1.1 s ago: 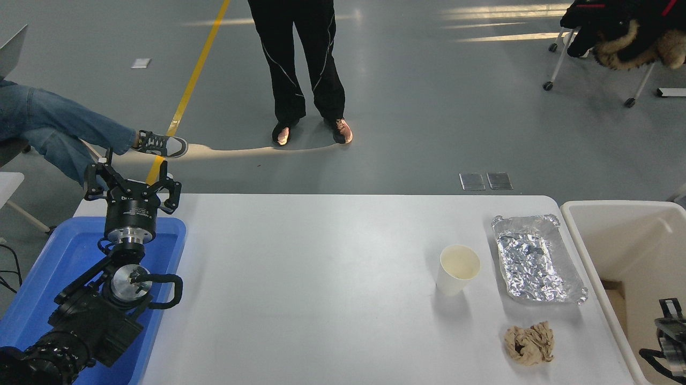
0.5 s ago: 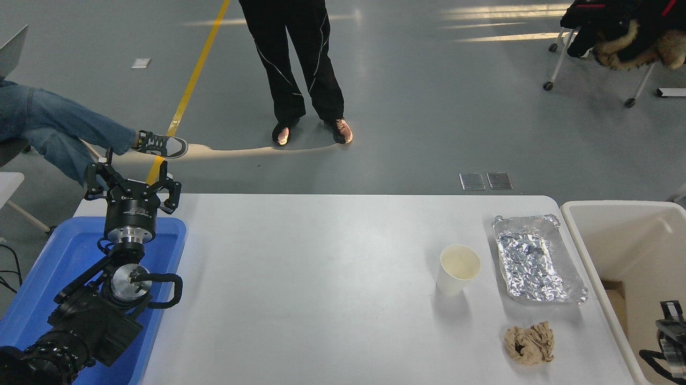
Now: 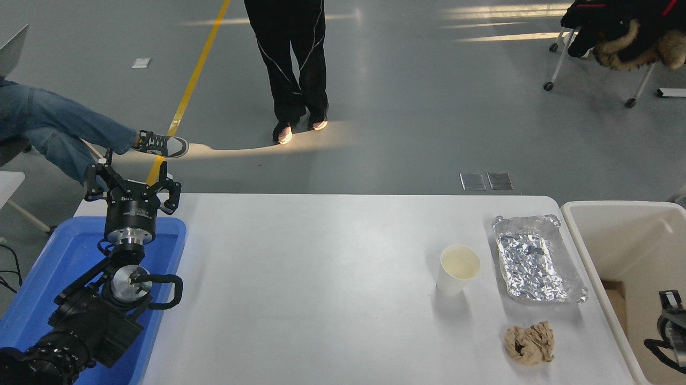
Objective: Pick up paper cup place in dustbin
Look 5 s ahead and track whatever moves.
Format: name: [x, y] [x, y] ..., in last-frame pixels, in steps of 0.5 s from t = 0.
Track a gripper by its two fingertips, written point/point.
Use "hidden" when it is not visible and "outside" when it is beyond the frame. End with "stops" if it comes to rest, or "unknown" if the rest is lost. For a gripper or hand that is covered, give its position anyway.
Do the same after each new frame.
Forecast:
white paper cup: [458, 269] [458, 269] [458, 269] [458, 269] [458, 269] [458, 269] [458, 269] [458, 269] [466, 254] [487, 208] [519, 167]
robot's right gripper: [673, 322]/[674, 325] [663, 272]/[684, 319] [601, 177]/[641, 216] [502, 90]/[562, 111] [488, 133]/[549, 143] [483, 228]/[530, 235] [468, 260]/[511, 266] [477, 271]/[477, 271] [476, 255]/[476, 255] [501, 212]/[501, 212] [534, 163]/[534, 163]

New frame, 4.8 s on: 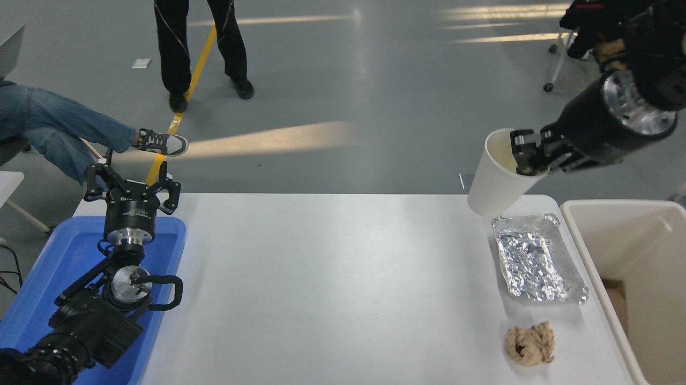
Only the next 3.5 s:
white paper cup: [506, 173] [548, 165] [622, 194] [652, 267] [656, 296] hidden hidden hidden
robot's right gripper: [522, 177]/[522, 177] [566, 167]/[566, 167] [644, 205]/[644, 205] [666, 280]/[666, 280] [648, 298]/outside [651, 271]/outside [605, 217]/[647, 250] [528, 176]/[584, 196]

